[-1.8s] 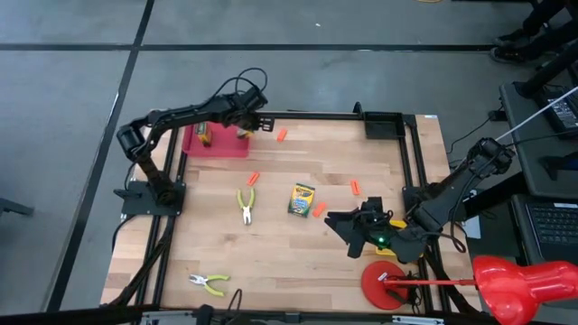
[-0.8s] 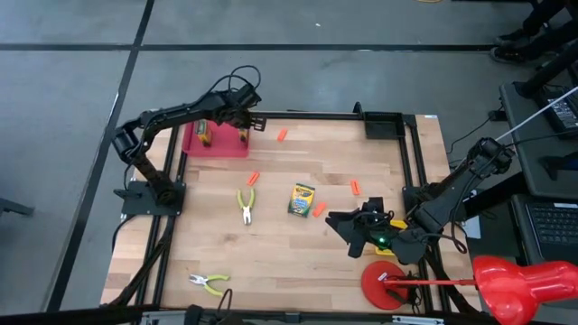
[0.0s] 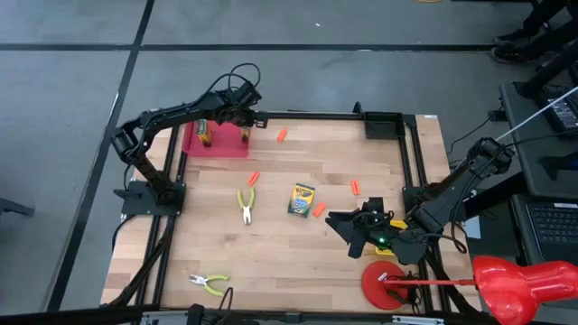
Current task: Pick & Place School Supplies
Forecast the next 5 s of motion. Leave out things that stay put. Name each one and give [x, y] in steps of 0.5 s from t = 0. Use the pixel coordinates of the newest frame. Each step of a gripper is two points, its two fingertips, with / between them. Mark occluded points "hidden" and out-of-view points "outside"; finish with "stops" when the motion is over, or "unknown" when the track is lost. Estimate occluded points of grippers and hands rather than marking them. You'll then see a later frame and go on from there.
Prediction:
robot's left gripper: [249, 120]/[251, 120] [251, 120]/[253, 120] [261, 178]/[262, 180] [274, 210]/[274, 211] [285, 219]/[285, 219] [291, 212]/[291, 212] [291, 208]/[291, 208] [290, 212]/[290, 212] [292, 211]/[292, 211] [291, 208]/[291, 208] [289, 214]/[289, 214]
robot's right gripper: [326, 219]/[329, 214] [326, 219]/[329, 214] [330, 224]/[333, 218] [328, 226]/[332, 223] [325, 221]/[329, 219] [328, 224]/[331, 222] [329, 225]/[332, 223] [330, 228]/[334, 226] stops

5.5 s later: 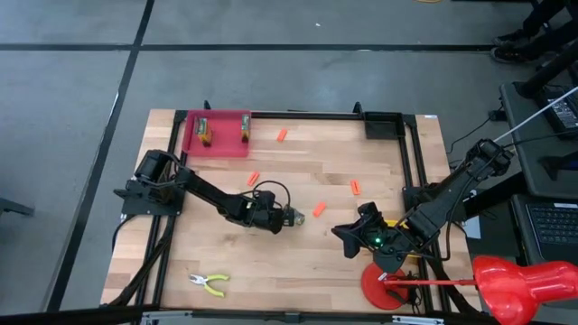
robot's left gripper: [285, 216]/[285, 216] [285, 216]/[285, 216] [285, 216]/[285, 216] [286, 216]/[286, 216] [286, 215]/[286, 215] [286, 214]/[286, 214] [286, 214]/[286, 214] [286, 214]/[286, 214] [286, 214]/[286, 214] [288, 212]/[288, 212] [277, 204]/[277, 204]
robot's right gripper: [332, 230]/[335, 228] [330, 238]/[333, 234] [317, 233]/[322, 223] [306, 226]/[313, 214] [302, 217]/[308, 207] [298, 221]/[303, 212] [299, 217]/[302, 211] [299, 217]/[302, 211] [297, 215]/[300, 210] [298, 216]/[299, 215] [306, 219]/[306, 219]

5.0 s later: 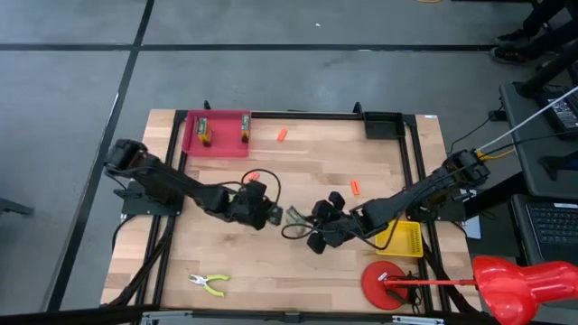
yellow and green crayon box: [297, 219] [303, 245] [300, 246] [301, 237] [298, 237] [295, 237] [292, 234] [277, 200] [253, 144] [236, 125] [229, 125]
robot's left gripper: [277, 204]/[277, 204] [282, 225]/[282, 233] [290, 229]/[288, 239] [291, 226]/[290, 234] [292, 226]/[290, 233] [292, 227]/[292, 227] [291, 227]/[291, 227] [279, 190]/[279, 190] [243, 136]/[243, 136] [219, 117]/[219, 117] [214, 121]/[214, 121]
robot's right gripper: [306, 219]/[306, 219] [315, 243]/[315, 243] [312, 244]/[312, 244] [308, 241]/[308, 241] [307, 238]/[307, 238] [306, 237]/[306, 237] [304, 234]/[304, 230] [303, 222]/[306, 212] stops

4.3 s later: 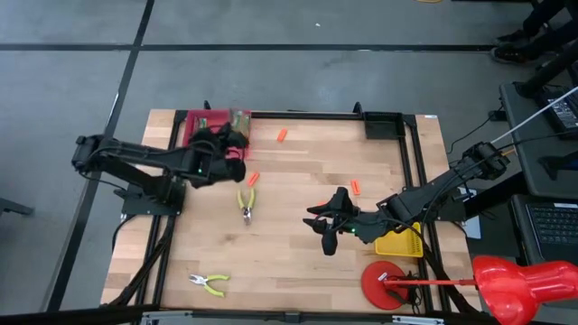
yellow and green crayon box: [238, 125] [232, 125] [226, 125] [226, 124] [231, 122] [235, 125] [236, 126] stops
robot's left gripper: [228, 122]/[228, 122] [214, 119]/[214, 119] [220, 123]/[220, 123] [219, 117]/[219, 117] [225, 115]/[225, 115] [230, 120]/[230, 120] [231, 121]/[231, 121] [231, 122]/[231, 122] [230, 128]/[230, 128] [232, 125]/[233, 124] [231, 119]/[232, 118]

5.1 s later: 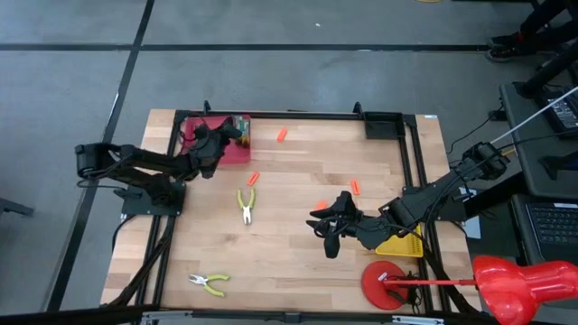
green-handled pliers: [247, 206] [247, 206] [247, 206] [247, 206] hidden hidden hidden hidden [247, 205] [252, 201] [284, 202]
robot's left gripper: [231, 118]/[232, 117] [254, 184]/[255, 186] [238, 201]/[240, 203] [248, 208]/[251, 211] [251, 201]/[256, 204] [257, 205]/[260, 207] [265, 203]/[265, 203] [250, 200]/[255, 205] [252, 201]/[257, 207] [266, 203]/[267, 204] [290, 201]/[289, 202]

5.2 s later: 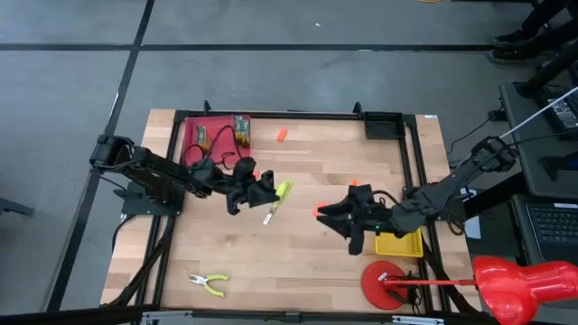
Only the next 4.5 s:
green-handled pliers: [277, 201] [286, 209] [290, 207] [292, 206] [292, 205] [293, 207] [315, 190] hidden hidden [387, 228]
robot's left gripper: [281, 199]/[280, 200] [290, 206]/[288, 207] [293, 203]/[291, 204] [294, 205]/[293, 206] [294, 204]/[292, 206] [291, 202]/[285, 208] [277, 198]/[272, 204] [273, 195]/[271, 201] [272, 196]/[270, 202] [269, 198]/[267, 204]
robot's right gripper: [316, 217]/[317, 209] [303, 208]/[307, 198] [295, 199]/[300, 188] [291, 195]/[293, 187] [292, 193]/[292, 190] [293, 193]/[293, 190] [330, 188]/[331, 186] [378, 223]/[379, 220] [397, 228]/[398, 225] [395, 237]/[395, 234]

